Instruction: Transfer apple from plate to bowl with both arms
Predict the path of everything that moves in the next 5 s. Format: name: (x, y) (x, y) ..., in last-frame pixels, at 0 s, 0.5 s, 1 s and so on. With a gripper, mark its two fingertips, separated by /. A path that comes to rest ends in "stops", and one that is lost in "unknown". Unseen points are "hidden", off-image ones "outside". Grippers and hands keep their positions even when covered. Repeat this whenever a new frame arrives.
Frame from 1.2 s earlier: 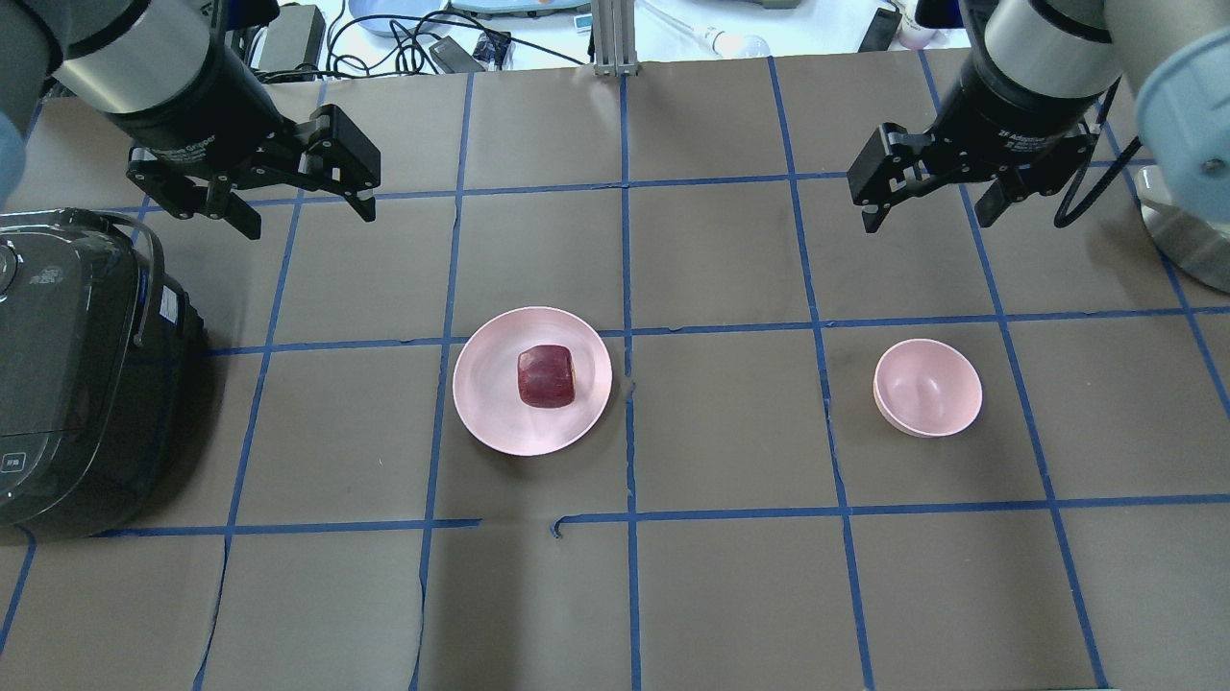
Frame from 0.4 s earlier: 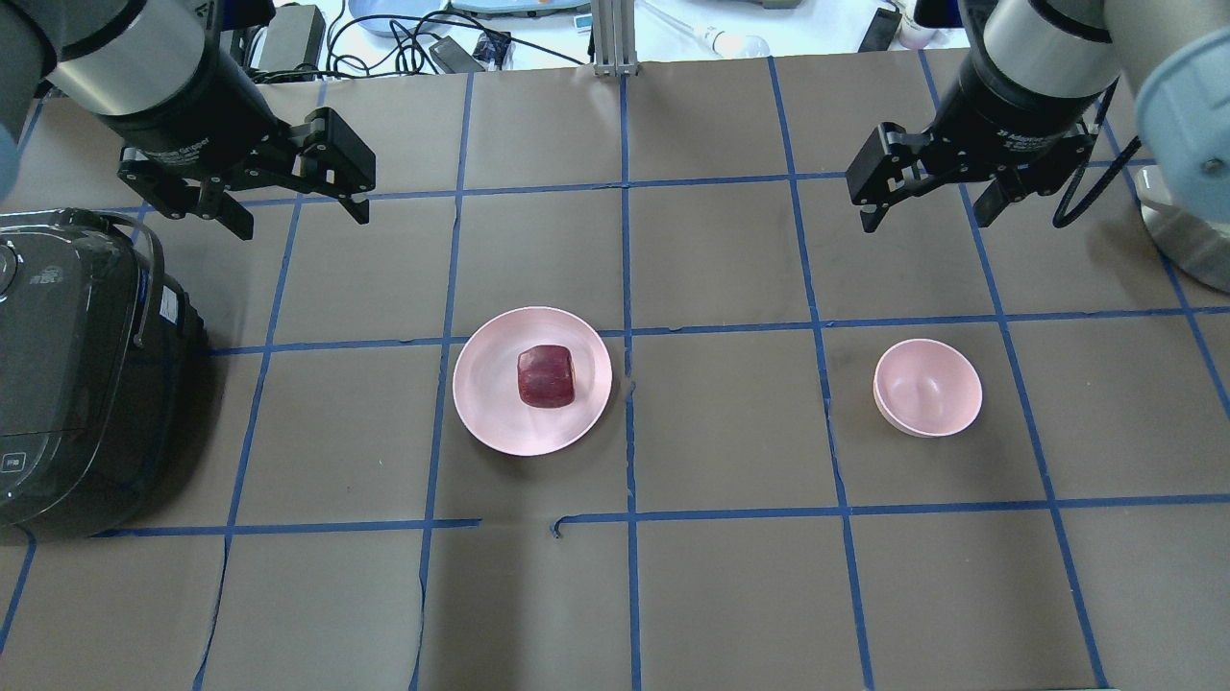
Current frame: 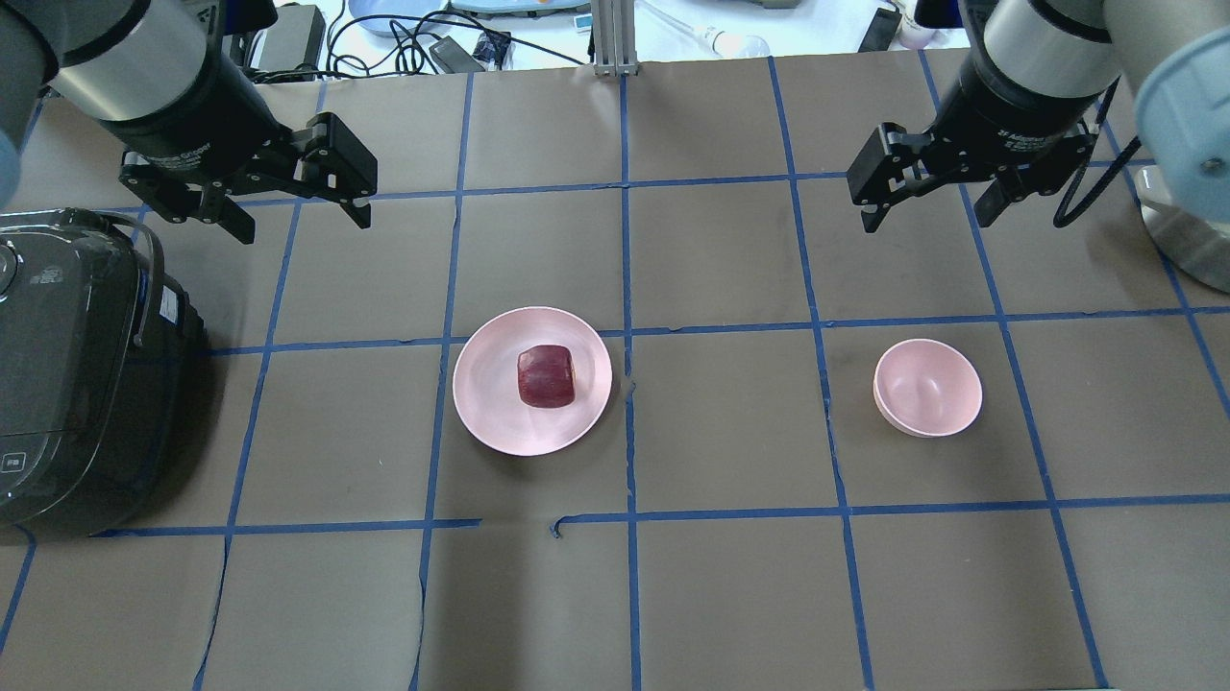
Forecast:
red apple: (546, 376) (546, 376) (546, 376) (546, 376) (546, 376) (546, 376) (546, 376) (546, 376) (546, 376) (545, 369) (560, 343)
small pink bowl: (926, 388) (926, 388) (926, 388) (926, 388) (926, 388) (926, 388) (926, 388) (926, 388) (909, 365) (839, 350) (767, 369)
robot's left gripper: (258, 235)/(364, 219) (260, 236)/(366, 221) (261, 237)/(366, 222) (259, 237)/(364, 221) (258, 236)/(363, 219) (305, 258)/(403, 244) (429, 311)/(511, 292) (489, 350)/(562, 330) (506, 376)/(576, 361) (519, 381)/(570, 371) (523, 343)/(576, 331)
robot's right gripper: (870, 223)/(974, 219) (873, 221)/(977, 218) (872, 225)/(975, 221) (882, 221)/(984, 217) (930, 232)/(1022, 228) (978, 312)/(1051, 307) (951, 368)/(1017, 364) (940, 376)/(1003, 380) (958, 378)/(967, 379) (881, 354)/(884, 354) (797, 372)/(800, 372)

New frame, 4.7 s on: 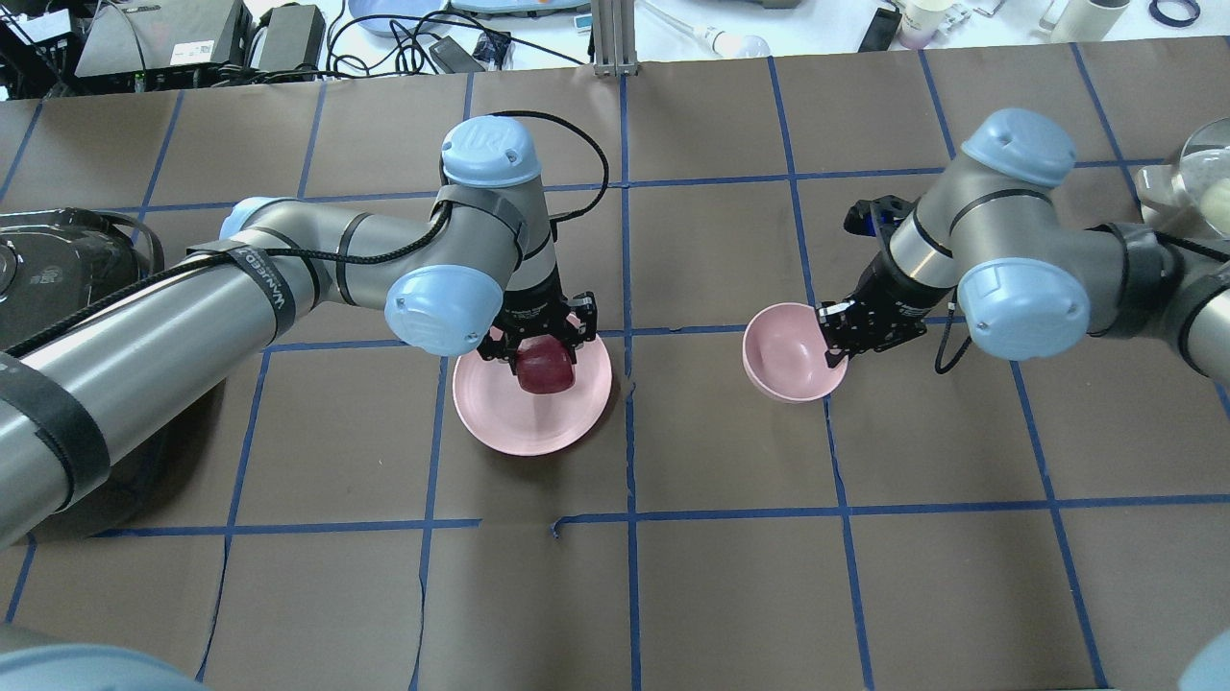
red apple: (544, 363) (570, 330) (636, 326) (683, 344) (718, 374) (727, 383) (716, 397) (724, 392) stops
small pink bowl: (794, 351) (749, 381) (731, 391) stops
robot's left gripper: (519, 370)/(570, 360) (538, 336)/(590, 319) (617, 348)/(660, 311) (668, 360)/(708, 318) (696, 396)/(737, 358) (701, 410)/(741, 374) (692, 389)/(749, 338) (660, 327)/(732, 273) (547, 295)/(650, 260) (362, 215)/(467, 209) (283, 207)/(387, 204)
robot's right gripper: (838, 359)/(841, 359) (784, 384)/(788, 384) (767, 396)/(770, 396) (771, 364)/(819, 361) (826, 328)/(898, 320) (879, 247)/(961, 239) (905, 203)/(999, 193) (906, 201)/(1005, 191) (891, 206)/(990, 194) (885, 206)/(986, 192) (878, 204)/(979, 189)

